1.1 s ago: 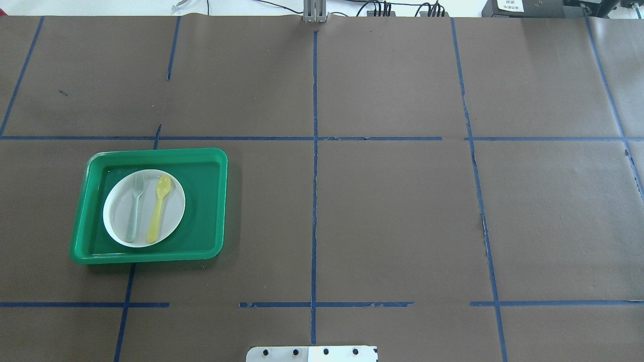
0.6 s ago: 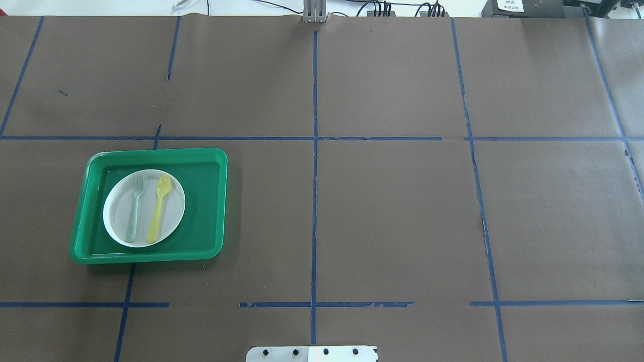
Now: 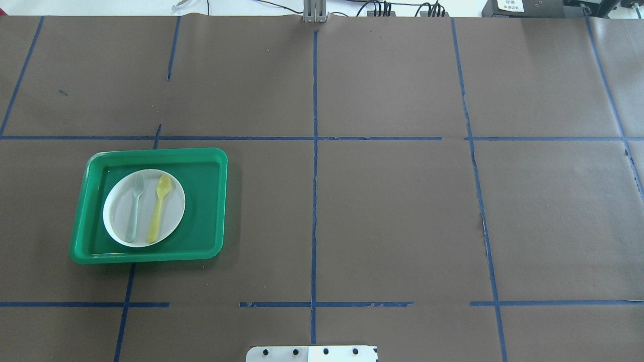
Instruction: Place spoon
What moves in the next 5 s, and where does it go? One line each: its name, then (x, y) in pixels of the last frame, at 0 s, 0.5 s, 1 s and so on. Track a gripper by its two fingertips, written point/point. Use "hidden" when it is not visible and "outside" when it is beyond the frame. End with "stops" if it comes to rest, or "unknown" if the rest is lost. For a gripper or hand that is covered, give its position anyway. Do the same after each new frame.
yellow plastic spoon: (158, 207) (158, 207) (158, 207) (158, 207) (158, 207) (160, 206) (173, 201) (187, 196) (199, 193) (203, 196) (203, 196)
black robot gripper: outside (132, 169)/(121, 167) (149, 182)/(138, 180) (165, 199)/(152, 197) (167, 206)/(155, 204) (166, 205)/(158, 204) (179, 199)/(171, 198) (193, 193)/(185, 192) (206, 188)/(196, 187) (195, 176)/(181, 175) (165, 157)/(152, 155)

